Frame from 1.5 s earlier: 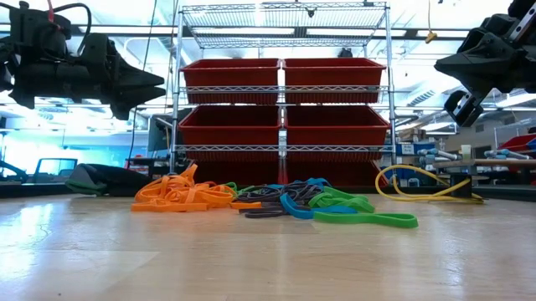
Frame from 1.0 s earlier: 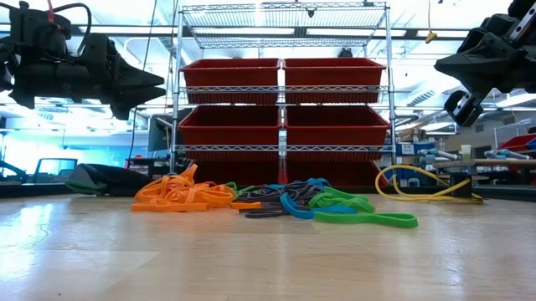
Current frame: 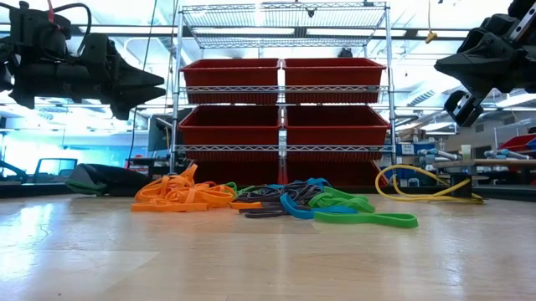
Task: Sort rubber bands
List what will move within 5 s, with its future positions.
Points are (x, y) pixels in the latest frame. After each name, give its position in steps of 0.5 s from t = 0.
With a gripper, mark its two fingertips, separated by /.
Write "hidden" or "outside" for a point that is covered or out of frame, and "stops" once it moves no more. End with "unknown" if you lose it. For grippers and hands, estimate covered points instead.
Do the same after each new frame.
robot's right gripper: (436, 67)/(436, 67) (417, 62)/(416, 62) (424, 26)/(424, 26) (429, 11)/(429, 11) outside (328, 16)/(325, 25) (525, 104)/(487, 121) outside outside outside (398, 61)/(398, 61)

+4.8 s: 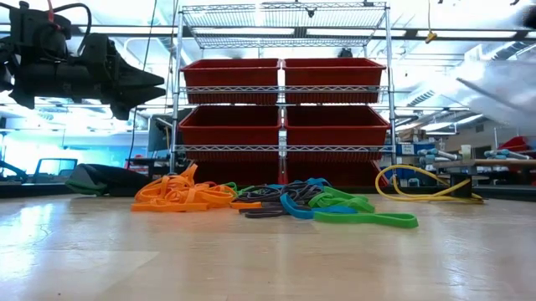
clear plastic bag: (504, 90) (348, 50) (270, 19) (293, 9) (291, 9) (285, 14) (284, 15) (270, 8) (266, 6) stops
robot's left gripper: (165, 90)/(163, 80) (165, 90)/(163, 80) (165, 90)/(163, 80) (165, 90)/(163, 80) (164, 74)/(162, 63) (165, 65)/(161, 49) (166, 60)/(162, 43) (175, 65)/(170, 46) (208, 35)/(198, 13) (247, 12)/outside (254, 2)/outside

